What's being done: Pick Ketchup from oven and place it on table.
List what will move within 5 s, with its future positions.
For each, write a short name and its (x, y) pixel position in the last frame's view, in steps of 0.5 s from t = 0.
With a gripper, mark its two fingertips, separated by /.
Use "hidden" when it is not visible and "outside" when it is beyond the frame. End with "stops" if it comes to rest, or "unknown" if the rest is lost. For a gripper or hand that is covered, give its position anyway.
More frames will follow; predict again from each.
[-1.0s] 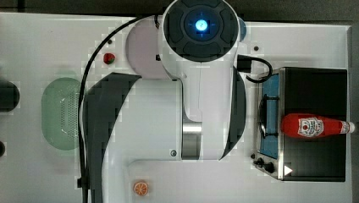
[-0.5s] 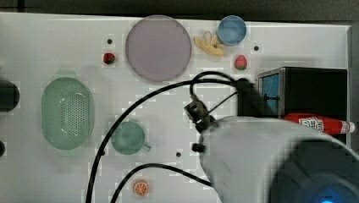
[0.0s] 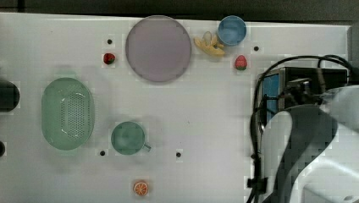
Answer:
red ketchup bottle: hidden (316, 126) (316, 125) (316, 121) (316, 115) (315, 108) hidden hidden (199, 94) hidden hidden
gripper: (298, 132)/(287, 97) (357, 153)/(357, 118) (331, 139)/(332, 109) (310, 133)/(311, 113) (316, 127)/(316, 106) (291, 100)/(283, 74) (185, 86)/(169, 67) (201, 115)/(190, 100) (200, 124)/(191, 112) (197, 120)/(182, 102) (199, 73)/(178, 45)

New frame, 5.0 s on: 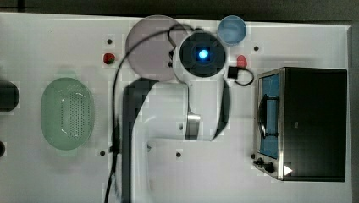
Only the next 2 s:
gripper: (198, 80)/(179, 54) (216, 72)/(191, 36) (205, 97)/(182, 69) (212, 97)/(190, 67) (214, 97)/(191, 66)

